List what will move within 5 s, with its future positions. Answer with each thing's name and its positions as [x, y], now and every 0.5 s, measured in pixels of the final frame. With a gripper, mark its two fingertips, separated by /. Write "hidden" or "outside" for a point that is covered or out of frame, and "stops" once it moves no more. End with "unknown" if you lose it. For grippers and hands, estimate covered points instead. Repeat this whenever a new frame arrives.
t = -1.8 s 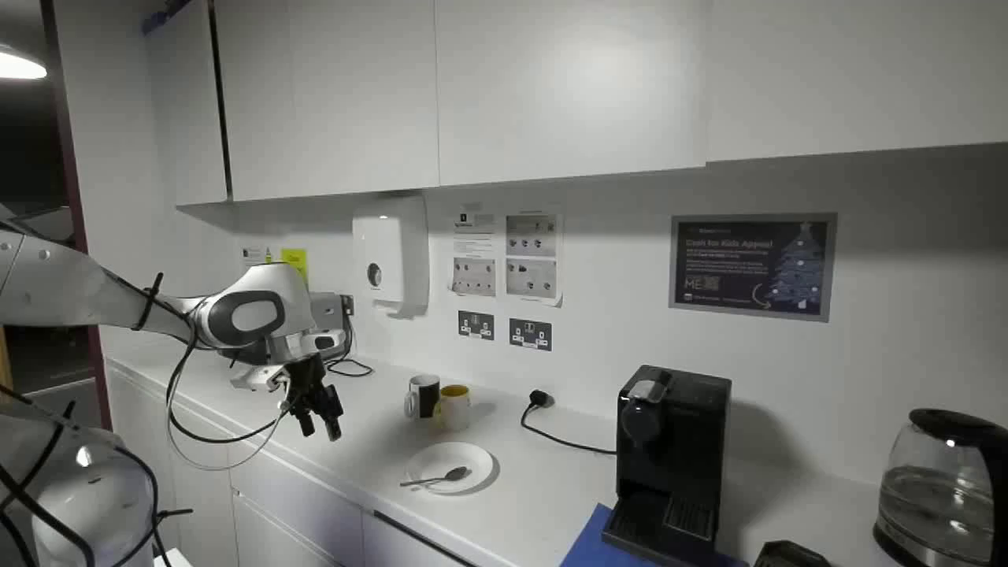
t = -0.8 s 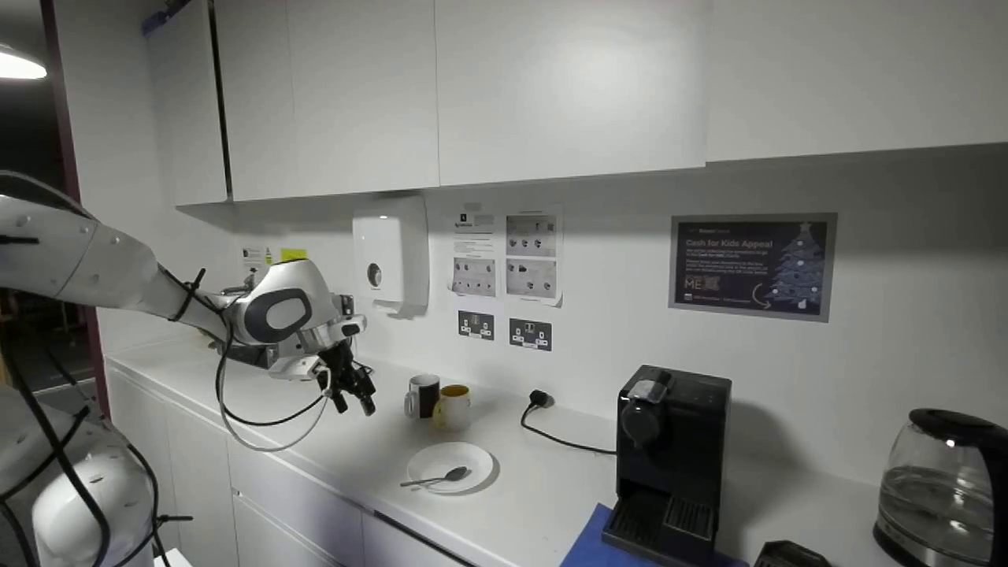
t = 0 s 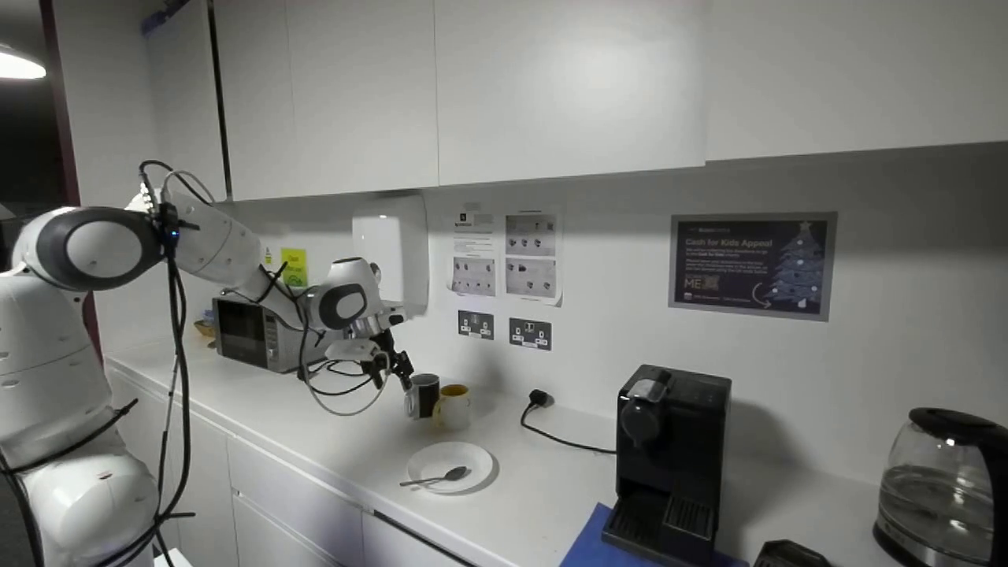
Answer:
black and white mug: [422, 397] [422, 397] [422, 397] [422, 397] [422, 396] [420, 396] [415, 398] [397, 405] [382, 412] [371, 417] [367, 420]
gripper: [408, 390]/[382, 388] [415, 383]/[390, 381] [419, 387]/[395, 383] [422, 392]/[399, 388] [419, 395]/[405, 392] [415, 395]/[410, 394] [406, 398]/[401, 397] [387, 405]/[381, 404] [370, 413]/[364, 412] [358, 418]/[353, 417] [357, 420]/[345, 418]

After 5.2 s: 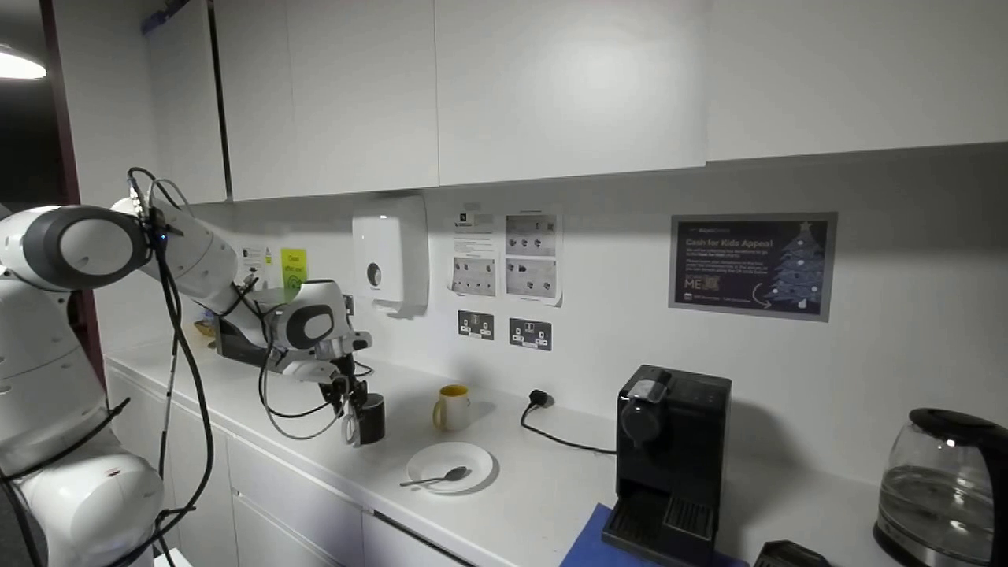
gripper: [359, 419]/[342, 416] [369, 406]/[344, 401] [395, 407]/[367, 403] [424, 408]/[393, 408] [449, 400]/[419, 402] [454, 397]/[426, 396] [452, 401]/[425, 397] [454, 409]/[429, 403] [448, 411]/[437, 408] [445, 409]/[440, 408] [437, 409]/[431, 408]

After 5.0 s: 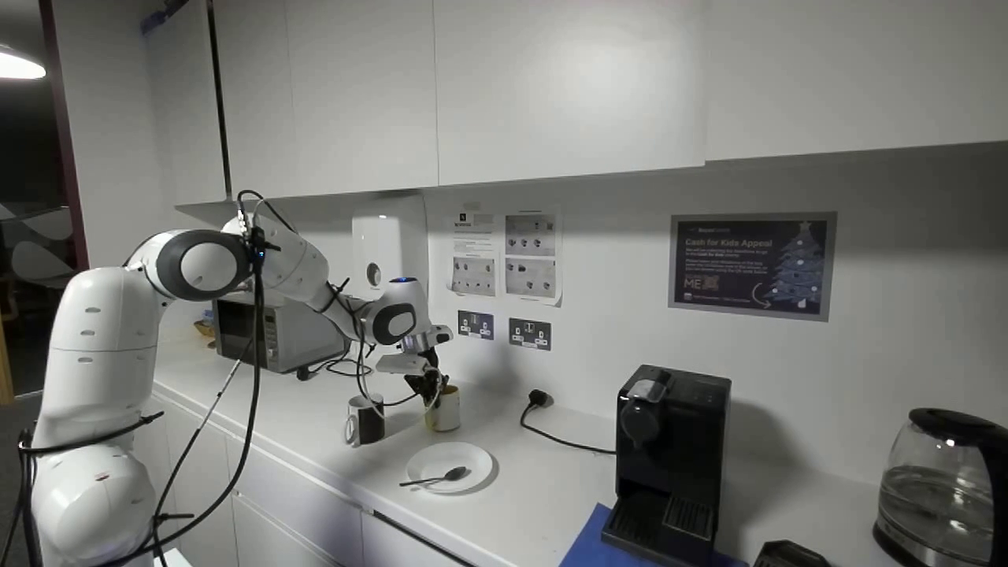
white and yellow mug: [443, 408] [429, 408] [422, 408] [419, 405] [413, 397] [406, 392] [397, 394] [392, 395] [390, 392] [387, 388] [386, 384]
gripper: [437, 409]/[431, 408] [422, 408]/[417, 407] [415, 410]/[409, 410] [411, 407]/[406, 407] [407, 397]/[402, 398] [399, 391]/[393, 393] [389, 393]/[383, 396] [386, 393]/[380, 397] [383, 390]/[378, 394] [380, 385]/[375, 390] [378, 379]/[373, 384]

